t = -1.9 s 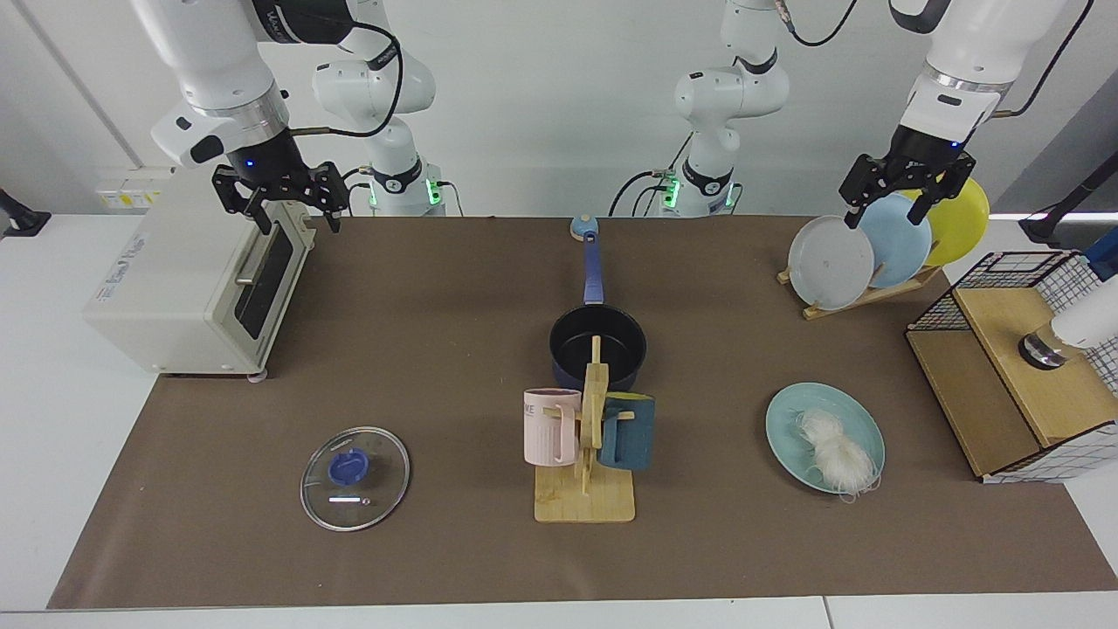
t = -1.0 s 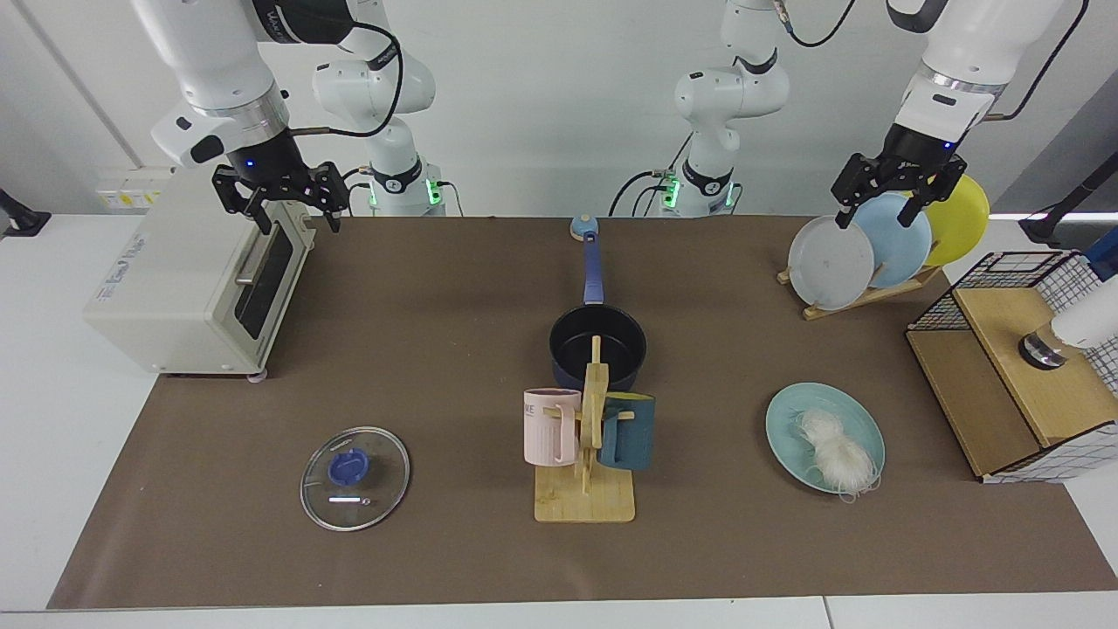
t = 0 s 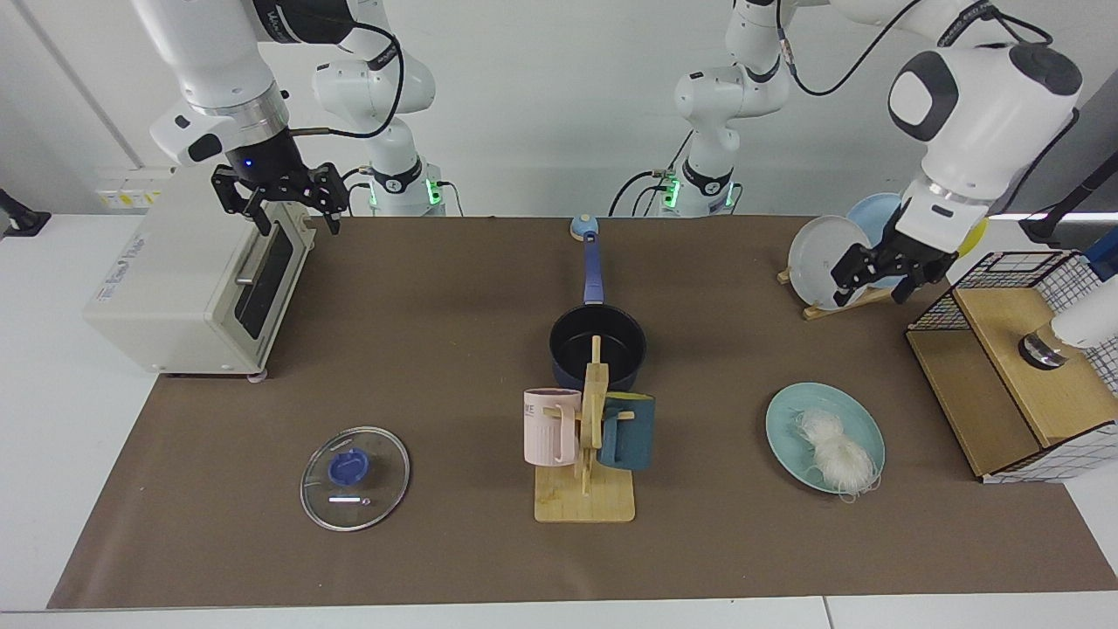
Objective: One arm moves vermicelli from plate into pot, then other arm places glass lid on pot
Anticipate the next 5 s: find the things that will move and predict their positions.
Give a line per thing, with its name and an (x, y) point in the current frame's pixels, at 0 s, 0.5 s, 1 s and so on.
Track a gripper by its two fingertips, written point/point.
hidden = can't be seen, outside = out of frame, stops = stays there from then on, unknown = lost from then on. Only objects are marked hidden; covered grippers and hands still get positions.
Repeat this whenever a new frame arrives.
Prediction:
white vermicelli bundle: (837, 453) (837, 453) (837, 453) (838, 454) (835, 454) (821, 412) (749, 360) (662, 333) (616, 332) (605, 340) (597, 354)
glass lid with blue knob: (355, 479) (355, 479) (355, 479) (355, 479) (355, 479) (355, 479) (355, 479) (355, 479) (353, 476) (351, 475) (338, 446)
robot's left gripper: (842, 296)/(896, 293) (850, 381)/(902, 375) (836, 447)/(882, 437) (825, 465)/(870, 454) (828, 478)/(854, 471) (814, 446)/(835, 442) (760, 380)/(782, 375) (649, 353)/(670, 349) (609, 352)/(629, 348) (598, 356)/(616, 352) (596, 359)/(638, 350)
robot's right gripper: (271, 232)/(335, 231) (269, 231)/(332, 233) (266, 240)/(329, 242) (276, 345)/(339, 347) (296, 420)/(355, 420) (320, 473)/(375, 473) (322, 475)/(378, 474) (321, 477)/(376, 473) (344, 477)/(370, 475) (342, 477)/(368, 475) (327, 452)/(355, 450)

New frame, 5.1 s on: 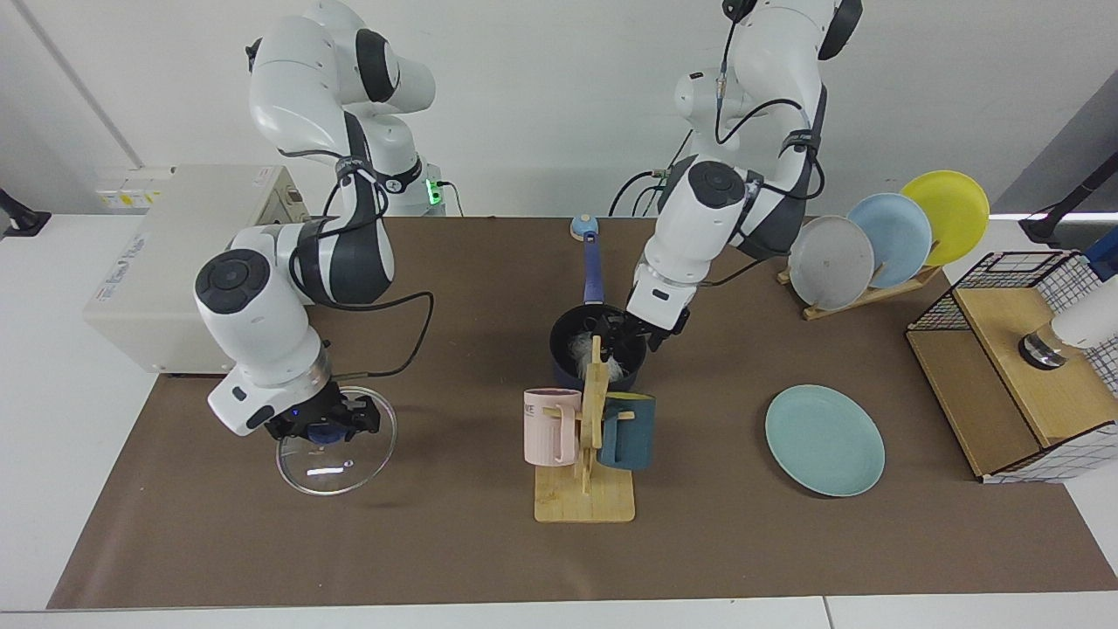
glass lid with blue knob: (335, 440) (370, 376) (467, 332) (543, 316) (577, 329) (588, 338) stops
robot's left gripper: (606, 357)/(651, 348) (706, 333)/(757, 327) (811, 281)/(869, 274) (856, 264)/(914, 258) (847, 265)/(905, 260) stops
robot's right gripper: (325, 442)/(352, 440) (340, 367)/(369, 365) (449, 327)/(476, 328) (536, 308)/(561, 311) (565, 330)/(588, 332) (575, 337)/(597, 339) (580, 339)/(603, 341) stops

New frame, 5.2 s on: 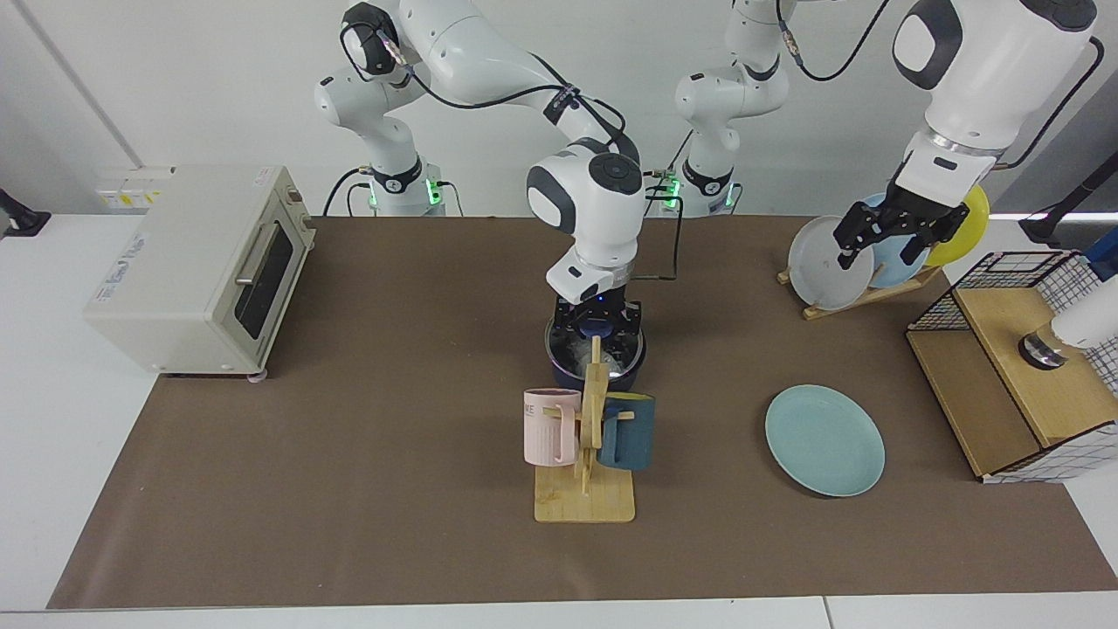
robot's right gripper: (582, 342)/(605, 344) (585, 345)/(608, 347) (588, 346)/(610, 347) (579, 347)/(616, 350) (561, 333)/(613, 339) (486, 303)/(543, 307) (367, 278)/(430, 280) (302, 239)/(365, 241) (259, 240)/(321, 237) (270, 243)/(331, 238) (269, 245)/(331, 240)

